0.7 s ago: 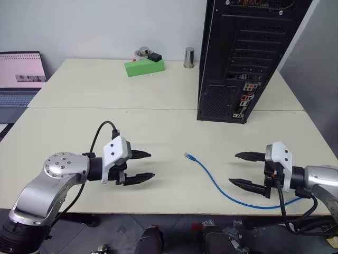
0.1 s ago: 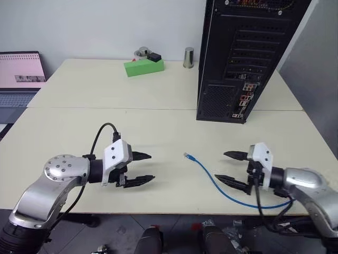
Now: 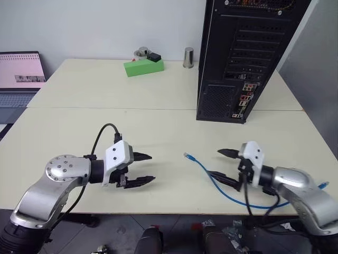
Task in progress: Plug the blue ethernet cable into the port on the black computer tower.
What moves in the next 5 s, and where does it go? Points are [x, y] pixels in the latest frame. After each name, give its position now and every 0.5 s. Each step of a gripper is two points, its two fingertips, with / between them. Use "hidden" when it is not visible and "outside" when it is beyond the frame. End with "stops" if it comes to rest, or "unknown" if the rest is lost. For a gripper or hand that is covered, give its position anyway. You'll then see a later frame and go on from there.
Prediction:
blue ethernet cable: [249, 205] [250, 205] [250, 204] [247, 200] [245, 195] [244, 195] [243, 195] [244, 193] [244, 193] [244, 193] [249, 191]
left gripper: [152, 158]/[156, 177] [155, 155]/[159, 175] [158, 153]/[162, 173] [165, 152]/[167, 171] [171, 152]/[172, 168] [173, 158]/[172, 165] [175, 154]/[175, 159] [182, 145]/[181, 151] [184, 144]/[182, 150] [185, 143]/[183, 150] [177, 138]/[181, 154]
right gripper: [217, 151]/[206, 171] [209, 155]/[201, 168] [200, 158]/[196, 165] [191, 161]/[191, 164] [185, 161]/[185, 164] [185, 162]/[184, 167] [190, 155]/[186, 166] [193, 145]/[185, 161] [187, 145]/[180, 156] [187, 146]/[183, 151] [201, 135]/[198, 139]

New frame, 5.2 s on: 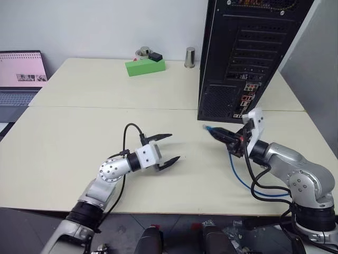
blue ethernet cable: [252, 189] [261, 180] [262, 176] [262, 174] [262, 174] [262, 174] [262, 174] [261, 174] [260, 173] [259, 173] [258, 171]
left gripper: [172, 134]/[180, 156] [184, 112]/[201, 128] [194, 108]/[209, 125] [198, 104]/[213, 122] [198, 102]/[213, 121] stops
right gripper: [211, 128]/[209, 131] [241, 108]/[238, 110] [243, 103]/[240, 105] [245, 99]/[242, 101] [245, 99]/[242, 101] [245, 99]/[242, 100] [245, 98]/[242, 99] [244, 97]/[241, 99] [243, 97]/[240, 99] [242, 96]/[239, 98] [241, 95]/[238, 96]

